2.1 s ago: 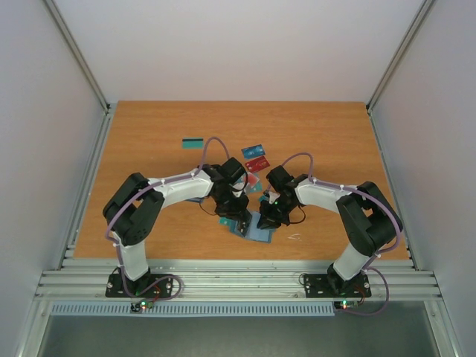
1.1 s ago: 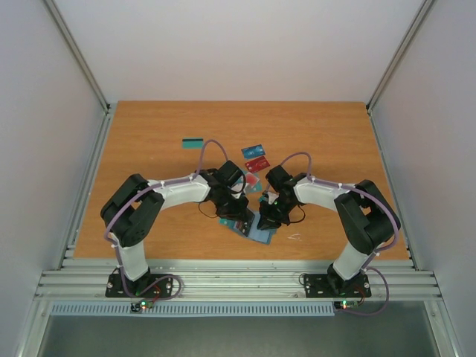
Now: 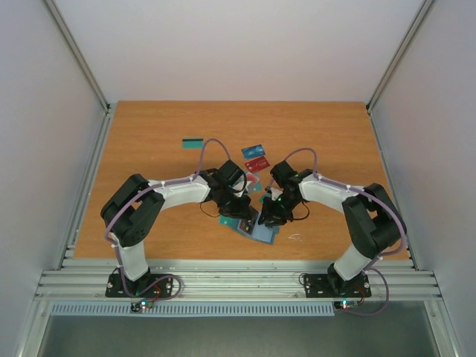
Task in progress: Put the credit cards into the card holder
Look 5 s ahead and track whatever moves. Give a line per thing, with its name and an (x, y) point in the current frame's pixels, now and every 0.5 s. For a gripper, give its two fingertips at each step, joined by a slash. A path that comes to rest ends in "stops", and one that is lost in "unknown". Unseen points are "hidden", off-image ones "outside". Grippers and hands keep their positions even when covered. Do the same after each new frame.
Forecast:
blue card holder: (255, 226) (255, 226) (255, 226) (253, 225) (251, 225) (251, 225) (250, 225) (250, 225) (248, 225) stops
robot's left gripper: (252, 218)/(252, 218) (253, 218)/(253, 218) (253, 218)/(253, 218) (255, 217)/(255, 217) (253, 220)/(253, 220) (254, 220)/(254, 220) (256, 221)/(256, 221) (252, 223)/(256, 223) (249, 221)/(257, 221) (248, 225)/(258, 226) (247, 222)/(260, 224)
robot's right gripper: (259, 225)/(264, 224) (274, 231)/(281, 230) (275, 231)/(279, 231) (274, 231)/(278, 231) (273, 231)/(276, 231) (272, 231)/(276, 231) (272, 231)/(276, 231) (271, 230)/(275, 230) (271, 229)/(274, 229) (269, 227)/(272, 227) (268, 225)/(271, 225)

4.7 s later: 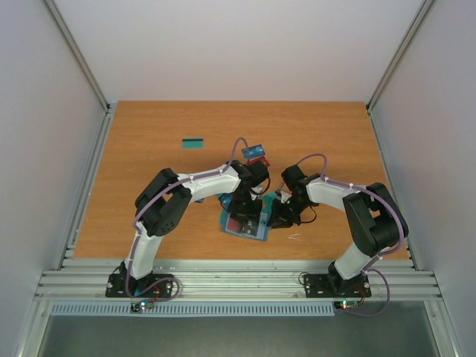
robot's left gripper: (247, 223)/(258, 226) (247, 222)/(260, 224) (251, 219)/(266, 221) (247, 222)/(265, 225) (245, 223)/(266, 227) (250, 222)/(268, 226) (243, 219)/(262, 223) (245, 221)/(263, 226) (247, 222)/(266, 226) (251, 223)/(269, 227) (252, 213)/(268, 216)

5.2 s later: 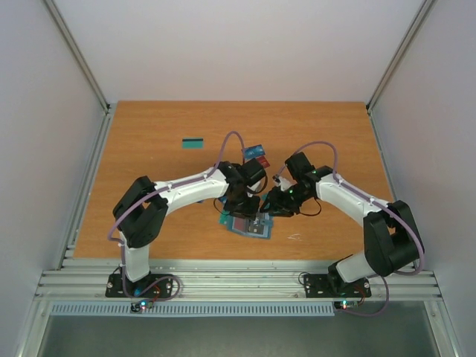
robot's left gripper: (248, 217)/(256, 219) (247, 220)/(248, 220) (248, 221)/(249, 221) (246, 224)/(246, 224) (247, 226)/(247, 226) (248, 226)/(248, 226) (248, 226)/(248, 226) (248, 226)/(248, 226) (247, 225)/(247, 225) stops
robot's right gripper: (261, 213)/(268, 213) (255, 226)/(261, 227) (257, 225)/(263, 225) (258, 227)/(265, 227) (255, 226)/(263, 226) (255, 226)/(262, 227) (254, 225)/(262, 226) (254, 224)/(261, 225) (252, 219)/(258, 220) stops

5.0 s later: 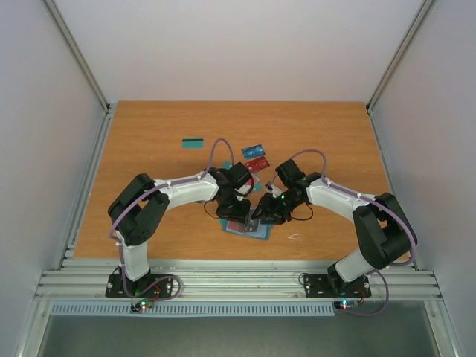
robot's left gripper: (245, 222)/(245, 222) (245, 225)/(245, 225) (250, 224)/(250, 224) (251, 224)/(251, 224) (251, 224)/(251, 224) (250, 217)/(250, 217) (222, 208)/(222, 208) (200, 208)/(200, 208) (218, 200)/(220, 200) (240, 180)/(240, 180) (246, 176)/(246, 176)
robot's right gripper: (253, 220)/(260, 221) (252, 221)/(259, 222) (257, 223)/(265, 223) (258, 223)/(267, 222) (256, 223)/(264, 223) (251, 218)/(259, 218) (226, 203)/(234, 203) (210, 189)/(218, 188) (259, 189)/(269, 189) (261, 176)/(270, 178) (256, 171)/(264, 173)

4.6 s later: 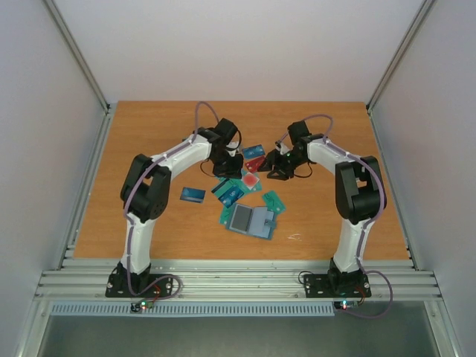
blue credit card: (231, 196) (231, 196) (231, 196) (231, 196) (231, 196) (231, 196) (231, 196) (231, 196) (231, 195) (218, 198) (210, 200)
teal credit card: (233, 192) (233, 192) (233, 192) (233, 192) (233, 192) (233, 192) (233, 192) (233, 192) (233, 191) (215, 198) (203, 203)
robot's right gripper: (259, 172)/(267, 174) (255, 172)/(263, 175) (254, 173)/(260, 175) (253, 174)/(258, 176) (258, 175)/(264, 176) (256, 177)/(263, 177) (251, 179)/(258, 179) (250, 177)/(257, 177) (246, 174)/(251, 175) (245, 175)/(246, 175) (247, 177)/(247, 177)

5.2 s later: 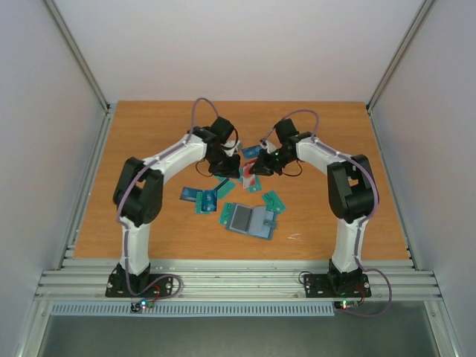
white card with red circles: (249, 176) (254, 172) (254, 170) (254, 172) (243, 188) (230, 212) (234, 222) (238, 220) (240, 216) (241, 216) (243, 213)
robot's left gripper: (238, 176)/(239, 176) (226, 178)/(233, 177) (239, 177)/(243, 175) (247, 168)/(247, 168) (239, 184)/(239, 184) (228, 207)/(228, 207) (233, 217)/(233, 217) (238, 215)/(238, 215) (240, 212)/(240, 212) stops
robot's right gripper: (249, 173)/(249, 173) (256, 169)/(256, 169) (256, 168)/(256, 168) (255, 169)/(255, 169) (260, 196)/(264, 194) (267, 247)/(272, 244) (264, 244)/(268, 242) (269, 234)/(274, 233) (257, 218)/(266, 214) (256, 218)/(259, 218) (262, 219)/(262, 219)

